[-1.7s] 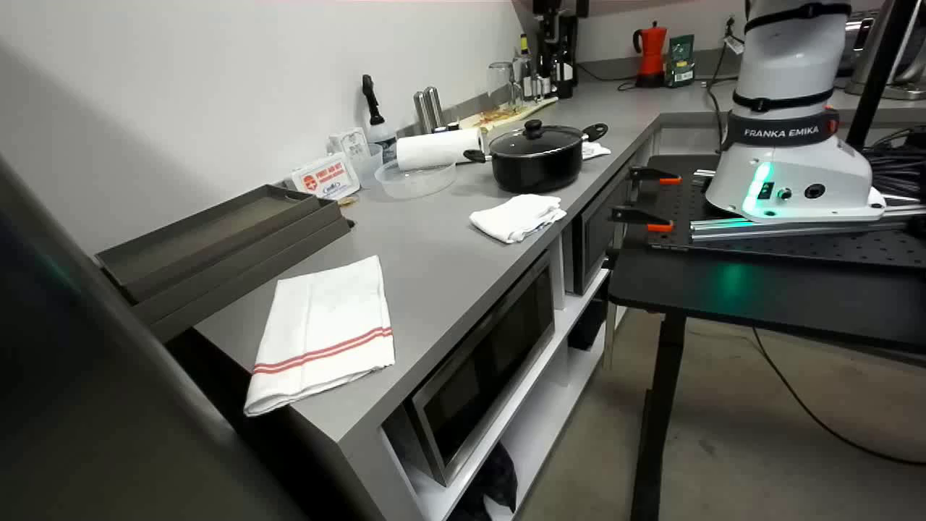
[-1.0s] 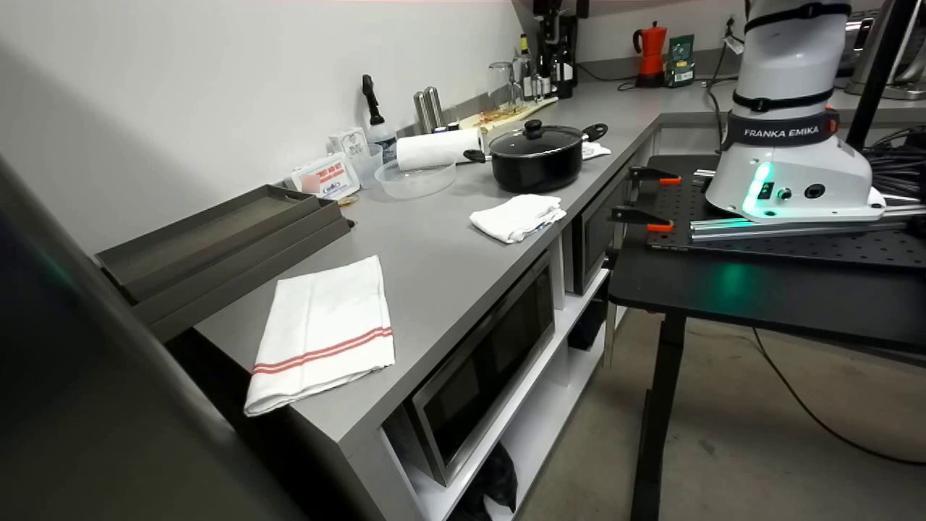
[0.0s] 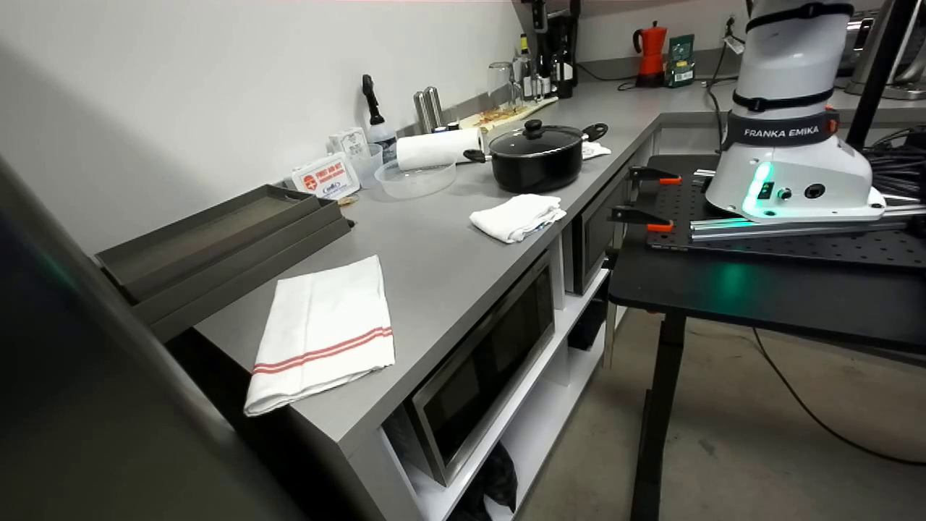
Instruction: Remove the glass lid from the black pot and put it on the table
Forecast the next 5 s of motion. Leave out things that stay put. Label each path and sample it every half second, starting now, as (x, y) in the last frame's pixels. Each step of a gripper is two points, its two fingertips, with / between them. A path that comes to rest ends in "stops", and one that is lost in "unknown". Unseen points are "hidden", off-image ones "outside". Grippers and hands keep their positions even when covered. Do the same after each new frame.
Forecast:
gripper: (573, 14)/(541, 32) (564, 10)/(531, 22) (552, 13)/(521, 20) (538, 30)/(508, 33) (538, 51)/(509, 57) (538, 71)/(509, 79) (539, 86)/(511, 93) (544, 95)/(516, 104) (549, 108)/(521, 117) (551, 115)/(523, 124) (551, 121)/(523, 130)

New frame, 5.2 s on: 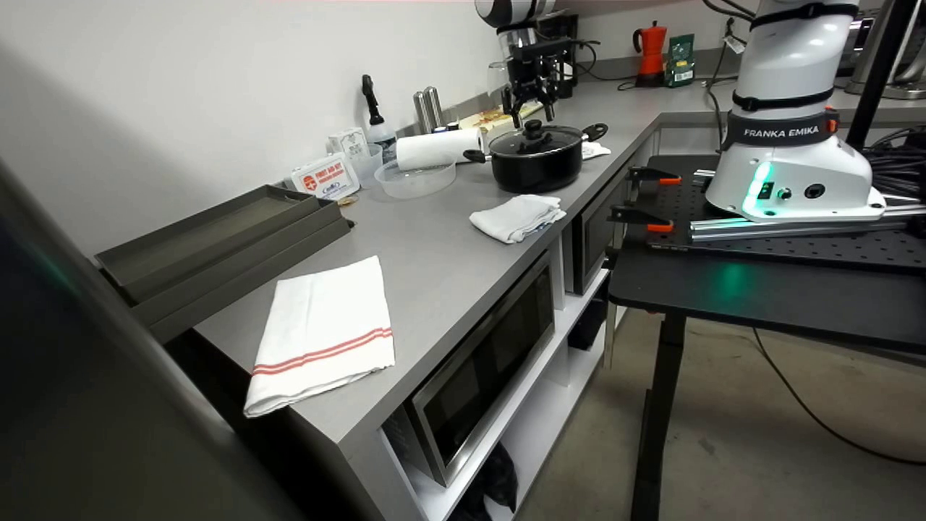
glass lid with black knob: (535, 140) (535, 140) (535, 140) (535, 140) (534, 136) (534, 131) (531, 114) (523, 109) (508, 116) (492, 125) (484, 142)
gripper: (549, 121)/(522, 130) (548, 121)/(520, 129) (546, 124)/(523, 132) (541, 126)/(526, 131) (540, 126)/(526, 131) (540, 119)/(525, 123) (537, 99)/(522, 103) (529, 91)/(515, 96) (511, 97)/(499, 103) (493, 106)/(483, 113) (483, 117)/(473, 125)

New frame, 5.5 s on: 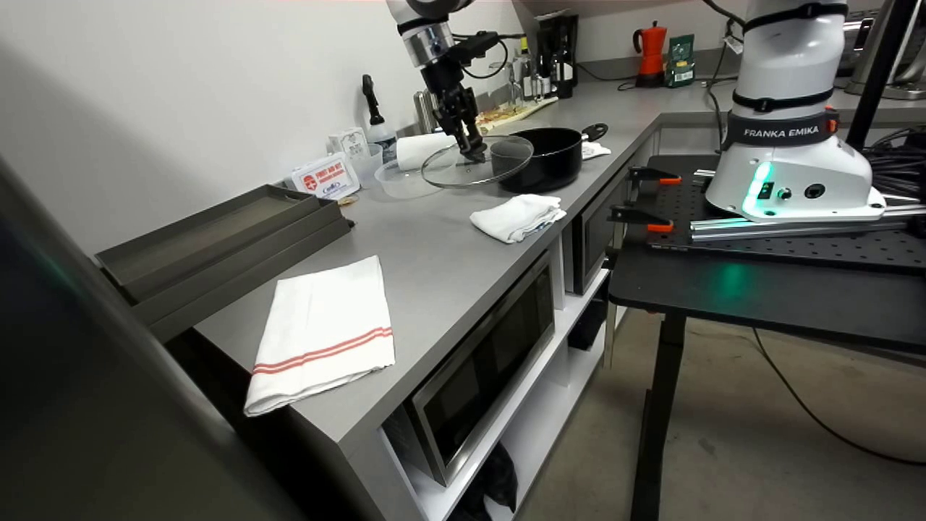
glass lid with black knob: (477, 161) (465, 172) (450, 172) (444, 179) (441, 186) (442, 191) (443, 195) (444, 199) stops
gripper: (476, 141)/(467, 150) (464, 154)/(455, 164) (448, 154)/(439, 163) (444, 163)/(434, 172) (442, 171)/(431, 179) (442, 179)/(431, 187) (444, 180)/(433, 187) (446, 184)/(435, 191) stops

